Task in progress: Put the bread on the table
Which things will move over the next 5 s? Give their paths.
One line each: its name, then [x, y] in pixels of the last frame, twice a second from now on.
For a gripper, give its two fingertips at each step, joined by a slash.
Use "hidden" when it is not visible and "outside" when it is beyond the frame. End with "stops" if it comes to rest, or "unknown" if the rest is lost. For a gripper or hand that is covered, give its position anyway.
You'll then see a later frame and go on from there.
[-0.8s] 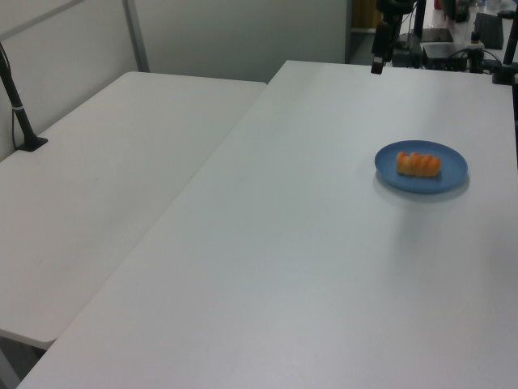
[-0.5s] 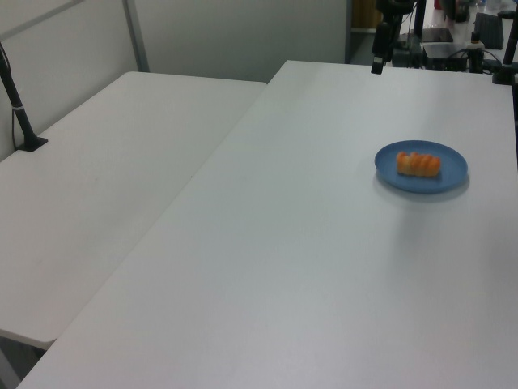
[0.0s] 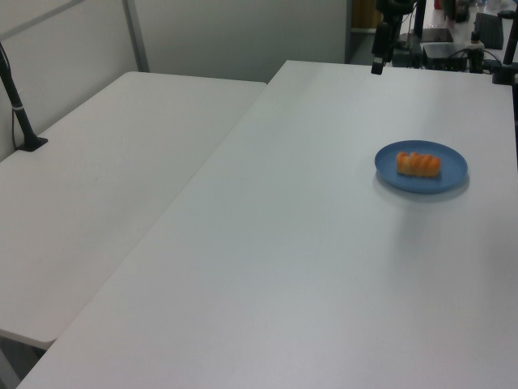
golden bread roll: [418, 165] [418, 165] [418, 165] [418, 165] [418, 165] [418, 165] [418, 165] [418, 164] [419, 157] [416, 124] [398, 107]
gripper: [385, 63]/[376, 74] [386, 66]/[377, 78] [389, 73]/[380, 86] [397, 81]/[386, 94] [412, 107]/[406, 124] [419, 133]/[418, 149] [417, 154]/[417, 171] [419, 163]/[420, 173] [419, 160]/[420, 166] [416, 125]/[416, 131] [400, 107]/[401, 113]

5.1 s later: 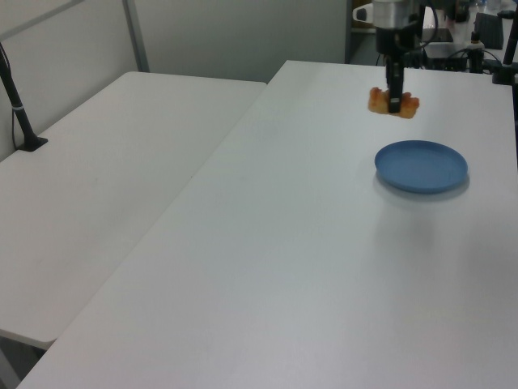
golden bread roll: [393, 104] [349, 137] [294, 203] [267, 251] [255, 275] [245, 285] stops
gripper: [394, 106]/[395, 112] [348, 138]/[347, 145] [294, 206]/[291, 215] [267, 253]/[264, 263] [258, 278]/[255, 289] [254, 273]/[247, 295] [250, 263]/[242, 290] [285, 197]/[275, 220] [357, 101]/[343, 117] [410, 57]/[393, 70] [388, 68]/[379, 82]

